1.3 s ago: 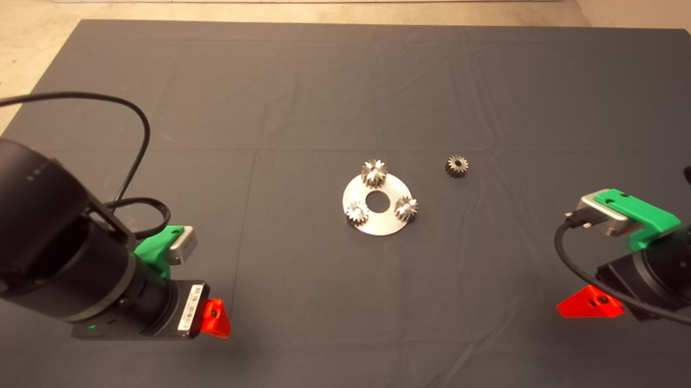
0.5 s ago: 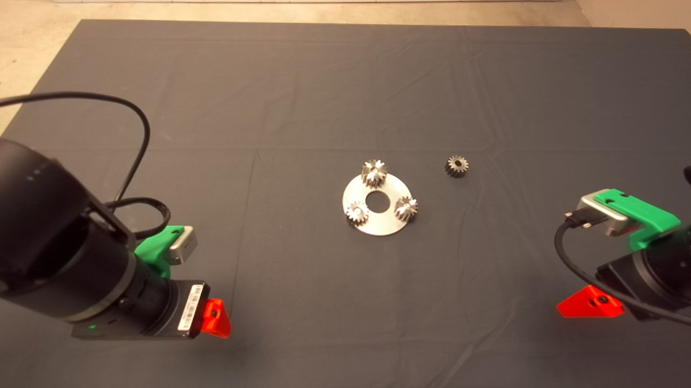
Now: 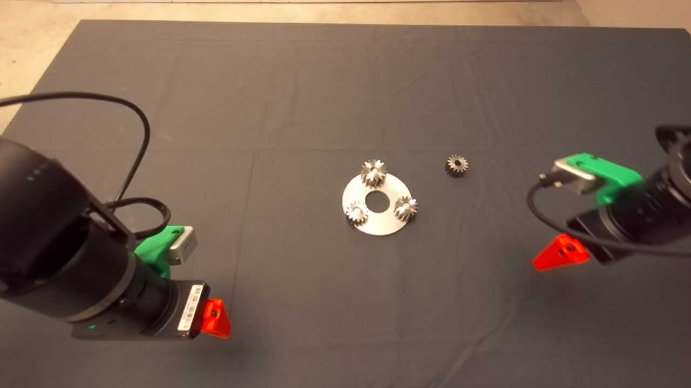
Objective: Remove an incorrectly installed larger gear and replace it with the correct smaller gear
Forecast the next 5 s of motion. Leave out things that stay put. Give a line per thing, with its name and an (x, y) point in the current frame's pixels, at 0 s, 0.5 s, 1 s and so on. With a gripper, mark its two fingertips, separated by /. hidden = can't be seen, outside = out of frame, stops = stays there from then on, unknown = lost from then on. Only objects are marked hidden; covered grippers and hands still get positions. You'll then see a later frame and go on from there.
robot's right gripper: (548, 276)/(603, 254) (465, 209)/(514, 188) (415, 165)/(460, 147) (370, 159)/(413, 140) (363, 171)/(402, 153) (361, 175)/(400, 156) (362, 181)/(399, 161) (361, 184)/(397, 162) (361, 188)/(396, 166) (362, 188)/(397, 165) (363, 192)/(396, 171)

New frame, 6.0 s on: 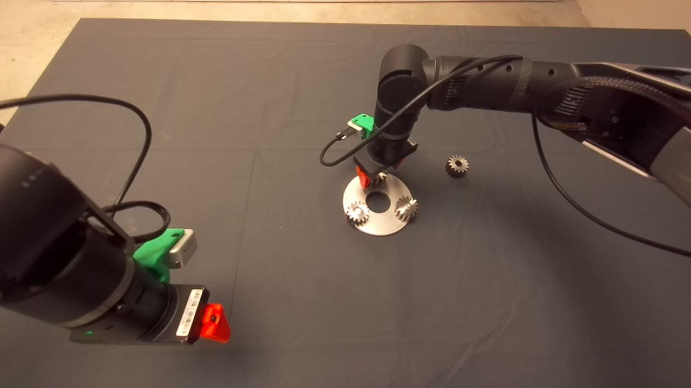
large steel gear: (375, 174) (375, 174) (375, 174) (375, 174) (375, 174) (375, 174) (376, 172) (379, 164) (383, 156) (415, 175) (449, 187)
robot's right gripper: (365, 186)/(392, 170) (364, 185)/(387, 171) (364, 183)/(385, 171) (365, 184)/(383, 173) (366, 184)/(382, 173) (366, 183)/(382, 173) (366, 181)/(382, 171) (365, 157)/(382, 146) (372, 161)/(388, 148) (405, 180)/(422, 167) (443, 194)/(461, 181)

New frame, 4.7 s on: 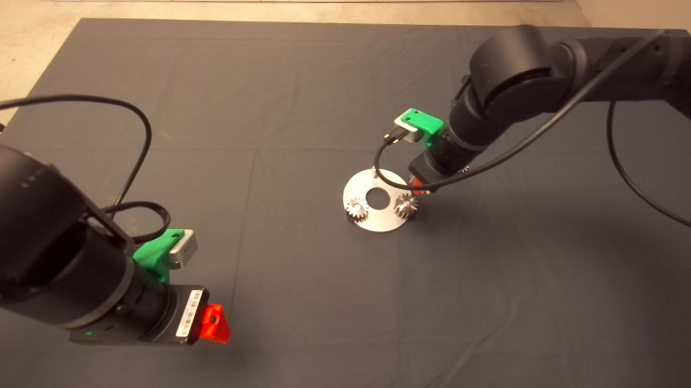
large steel gear: (428, 182) (458, 189) hidden hidden hidden hidden hidden hidden hidden (463, 226) (463, 226)
robot's right gripper: (417, 188)/(434, 174) (451, 196)/(468, 183) (465, 203)/(483, 191) (466, 220)/(483, 208) (468, 229)/(485, 217) (469, 233)/(486, 221) (467, 238)/(484, 227) (466, 239)/(484, 228) (466, 239)/(484, 227) (464, 240)/(485, 226) (469, 234)/(495, 216)

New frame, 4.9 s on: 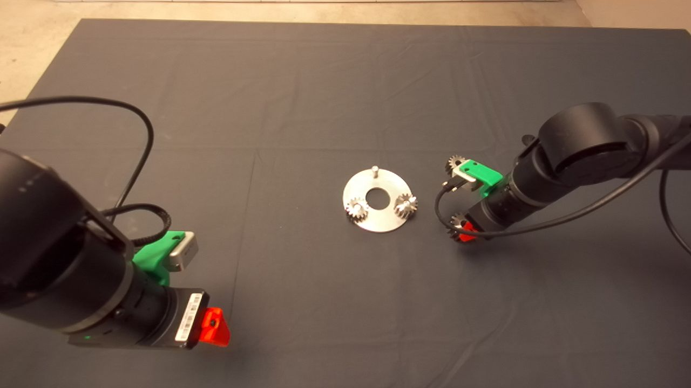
robot's right gripper: (465, 237)/(489, 220) (474, 218)/(504, 201) (479, 203)/(516, 188) (471, 194)/(510, 179) (468, 182)/(507, 166) (469, 173)/(509, 158) (459, 168)/(497, 155) (448, 164)/(485, 152) (448, 163)/(484, 152) (438, 163)/(474, 153) (436, 168)/(471, 158)

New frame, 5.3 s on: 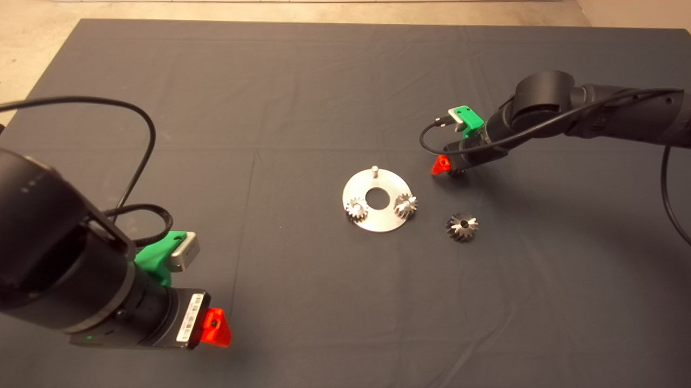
robot's right gripper: (436, 170)/(471, 160) (437, 170)/(472, 160) (441, 169)/(471, 160) (442, 168)/(470, 161) (445, 168)/(469, 161) (449, 170)/(470, 165) stops

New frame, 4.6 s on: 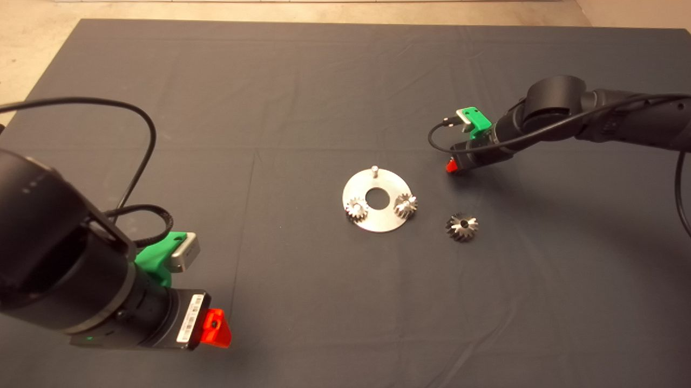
small steel gear: (458, 166) (456, 167) (441, 160) (417, 161) hidden hidden hidden hidden hidden hidden hidden
robot's right gripper: (451, 167)/(465, 164) (450, 168)/(464, 164) (437, 164)/(451, 159) (413, 161)/(428, 154) (386, 161)/(400, 154) (373, 161)/(387, 154) (375, 161)/(389, 153) (376, 161)/(390, 154) (364, 164)/(378, 156) (372, 165)/(386, 157) (371, 166)/(385, 158)

